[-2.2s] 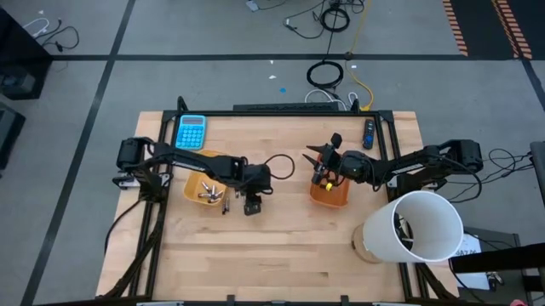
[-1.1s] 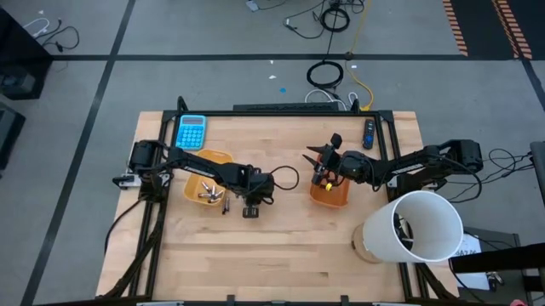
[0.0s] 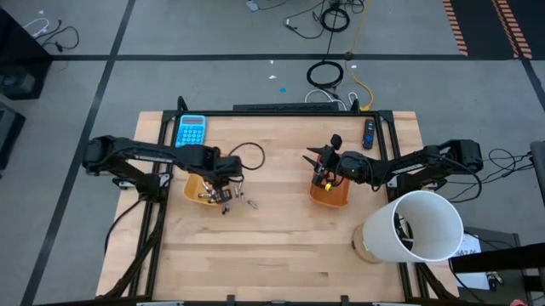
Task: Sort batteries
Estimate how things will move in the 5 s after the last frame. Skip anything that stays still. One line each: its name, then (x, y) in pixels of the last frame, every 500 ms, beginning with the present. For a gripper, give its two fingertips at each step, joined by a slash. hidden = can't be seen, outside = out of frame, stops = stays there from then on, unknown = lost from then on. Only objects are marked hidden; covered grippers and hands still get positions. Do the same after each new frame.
robot's left gripper: (225, 181)/(225, 182) (212, 181)/(213, 182) (208, 177)/(210, 180) (216, 172)/(219, 177) (245, 181)/(247, 188) (253, 194)/(252, 206) (252, 198)/(250, 207) (253, 202)/(253, 203) (239, 184)/(239, 185) (212, 185)/(213, 187) (214, 176)/(215, 178)

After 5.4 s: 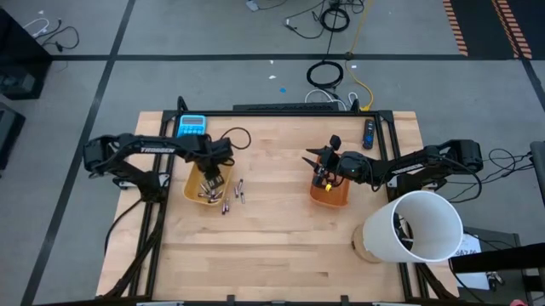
silver battery: (243, 197) (243, 197) hidden hidden hidden hidden hidden hidden (247, 218) hidden hidden
robot's left gripper: (212, 169)/(214, 174) (229, 160)/(232, 166) (247, 179)/(250, 190) (240, 182)/(243, 192) (234, 178)/(236, 188) (236, 176)/(241, 185) (242, 181)/(243, 188) (252, 186)/(252, 186) (253, 193)/(254, 195) (246, 228)/(247, 231) (236, 206)/(243, 215)
robot's right gripper: (302, 156)/(305, 150) (302, 156)/(305, 150) (302, 156)/(305, 149) (302, 156)/(305, 150) (301, 157)/(304, 150) (301, 157)/(304, 150) (301, 157)/(304, 150) (301, 157)/(304, 150) (301, 157)/(304, 151) (300, 161)/(302, 155) (298, 174)/(300, 167)

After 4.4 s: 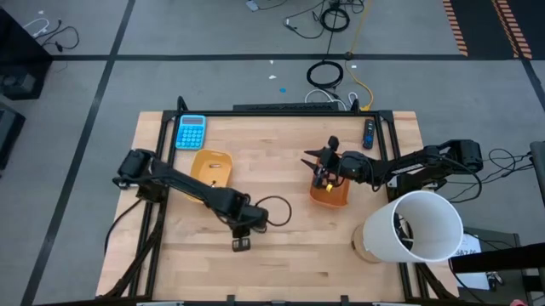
robot's left gripper: (245, 230)/(245, 234) (241, 211)/(247, 219) (240, 198)/(239, 210) (238, 189)/(242, 199) (242, 193)/(245, 200) (251, 192)/(251, 193) (223, 179)/(223, 180) (213, 181)/(214, 181) (211, 176)/(214, 181) (214, 167)/(217, 172) (239, 198)/(241, 203)
robot's right gripper: (300, 159)/(303, 152) (298, 174)/(300, 166) stops

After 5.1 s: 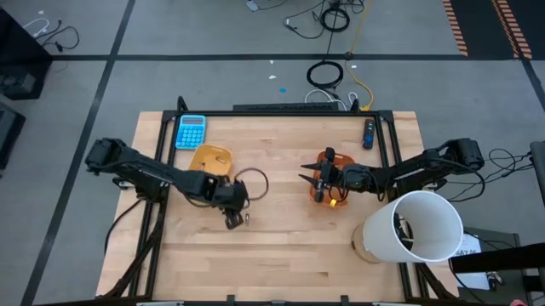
silver battery: (247, 218) hidden hidden hidden hidden hidden hidden hidden hidden hidden (212, 174)
robot's left gripper: (240, 202)/(242, 208) (247, 216)/(248, 224) (249, 214)/(245, 226) (250, 213)/(246, 224) (249, 216)/(247, 222) (250, 217)/(250, 218) (219, 181)/(219, 182) (211, 171)/(211, 171) (210, 170)/(211, 171) (210, 168)/(212, 171) (225, 165)/(227, 169)

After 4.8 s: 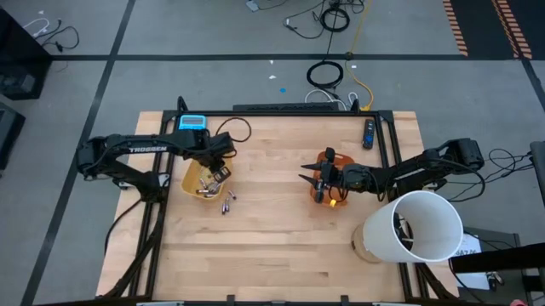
silver battery: (232, 195) hidden hidden hidden hidden hidden hidden hidden hidden hidden (275, 238)
lamp with white shade: (408, 227) (408, 227) (408, 227) (408, 227) (408, 227) (408, 227) (408, 227) (408, 227) (408, 227) (408, 227) (415, 244)
robot's left gripper: (216, 162)/(219, 166) (235, 188)/(236, 193) (239, 195)/(239, 206) (235, 190)/(232, 199) (234, 197)/(233, 198) (241, 189)/(241, 189) (241, 190)/(241, 196) (235, 191)/(234, 199) (236, 198)/(236, 199) (240, 197)/(240, 197) (261, 210)/(261, 212)
robot's right gripper: (298, 174)/(300, 167) (298, 174)/(300, 166) (298, 174)/(300, 167) (298, 174)/(300, 167) (298, 174)/(300, 167) (298, 175)/(300, 167) (298, 175)/(300, 167) (298, 175)/(300, 168) (298, 175)/(300, 168) (298, 175)/(300, 168) (299, 197)/(298, 190)

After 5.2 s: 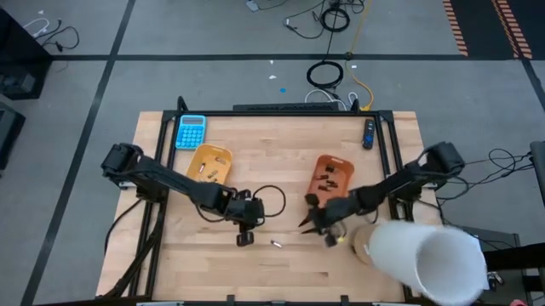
silver battery: (276, 244) (272, 253) (268, 263) hidden hidden hidden hidden hidden hidden hidden hidden
lamp with white shade: (422, 260) (401, 217) (404, 224) (409, 236) (409, 232) stops
robot's left gripper: (259, 222)/(259, 225) (266, 236)/(266, 242) (266, 249)/(264, 263) (266, 255)/(263, 268) (264, 260)/(263, 261) (237, 208)/(237, 210) (218, 179)/(218, 181) (208, 172)/(209, 173) (212, 166)/(213, 167) (213, 169)/(217, 173) (223, 158)/(227, 164)
robot's right gripper: (302, 232)/(300, 226) (291, 222)/(290, 217) (288, 216)/(286, 211) (286, 212)/(284, 207) (286, 210)/(285, 205) (289, 202)/(289, 197) (292, 199)/(292, 194) (291, 194)/(291, 188) (294, 162)/(295, 157) (298, 156)/(300, 152) (298, 154)/(299, 150)

